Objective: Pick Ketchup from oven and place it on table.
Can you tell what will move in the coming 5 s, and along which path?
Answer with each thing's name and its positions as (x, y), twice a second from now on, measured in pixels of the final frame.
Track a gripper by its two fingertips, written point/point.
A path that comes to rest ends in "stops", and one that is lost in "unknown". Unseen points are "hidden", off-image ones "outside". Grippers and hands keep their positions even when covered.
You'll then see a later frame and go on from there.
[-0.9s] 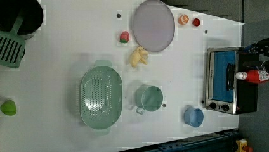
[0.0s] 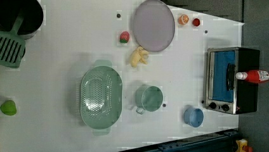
red ketchup bottle: (256, 76) (256, 76) (256, 76) (256, 76) (257, 77) (257, 78) (258, 80) (264, 68) (256, 59) (233, 54) (201, 69)
robot gripper: outside outside outside (264, 68)/(261, 86) (262, 69)/(260, 86) (261, 71)/(259, 87) (260, 72)/(259, 87) outside outside (227, 44)/(244, 59) (194, 61)/(209, 73)

